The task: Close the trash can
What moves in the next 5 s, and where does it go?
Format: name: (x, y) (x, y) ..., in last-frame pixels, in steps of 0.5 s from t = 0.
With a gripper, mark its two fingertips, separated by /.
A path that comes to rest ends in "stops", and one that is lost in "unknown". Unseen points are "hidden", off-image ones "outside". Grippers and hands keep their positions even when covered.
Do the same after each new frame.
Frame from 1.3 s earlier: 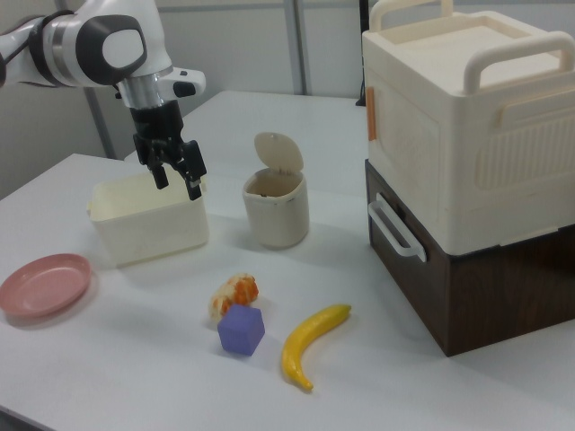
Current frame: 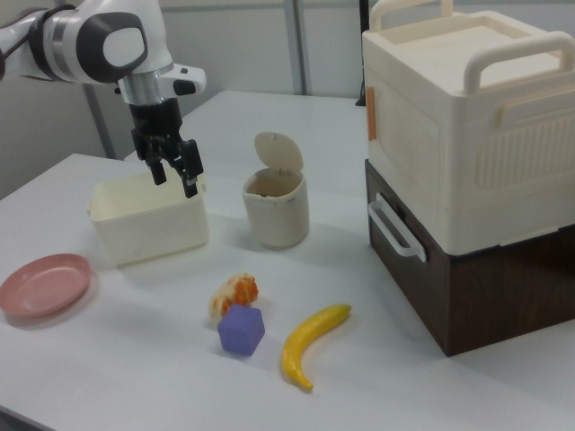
small cream trash can: (277, 194) (277, 194) (277, 194) (277, 194) (277, 194) (277, 194) (277, 199) (277, 205) stops
gripper: (193, 195)/(164, 183) (187, 196)/(167, 188) (182, 193)/(178, 191) (202, 173)/(202, 173) (249, 139)/(248, 139) (274, 111)/(273, 111) (278, 131)/(278, 131) (269, 165)/(269, 165) (270, 187)/(270, 187) (261, 171)/(260, 170) (215, 183)/(197, 178)

